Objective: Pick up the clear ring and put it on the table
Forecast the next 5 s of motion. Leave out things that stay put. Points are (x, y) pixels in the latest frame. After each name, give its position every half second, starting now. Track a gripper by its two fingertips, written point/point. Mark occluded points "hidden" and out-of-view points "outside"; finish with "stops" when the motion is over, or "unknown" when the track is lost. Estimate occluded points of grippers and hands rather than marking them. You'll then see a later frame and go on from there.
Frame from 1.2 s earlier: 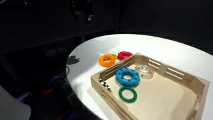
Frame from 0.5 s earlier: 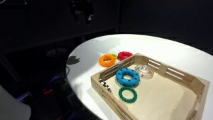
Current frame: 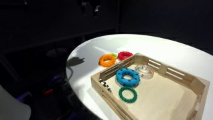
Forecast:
gripper: (95, 17)/(85, 15) (107, 10)/(97, 8) (124, 8)/(113, 6) (141, 16)/(129, 12) (151, 34)/(139, 29) (148, 49)/(138, 41) (148, 49)/(138, 41) (151, 57)/(141, 47) (157, 69)/(148, 57) (156, 76)/(148, 63) (154, 80)/(146, 67)

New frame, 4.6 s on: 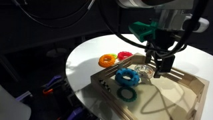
clear ring with beads: (144, 72) (144, 72) (144, 72) (145, 71) (147, 66) (143, 55) (132, 49) (120, 50) (117, 56) stops
gripper: (156, 77)/(147, 64) (153, 81)/(145, 67) (151, 83)/(144, 70) (148, 81)/(145, 75) (151, 74)/(149, 70) (147, 62)/(145, 58) (136, 53)/(134, 51) (123, 55)/(121, 53) (118, 60)/(115, 55) (122, 60)/(116, 51) (128, 55)/(121, 46)

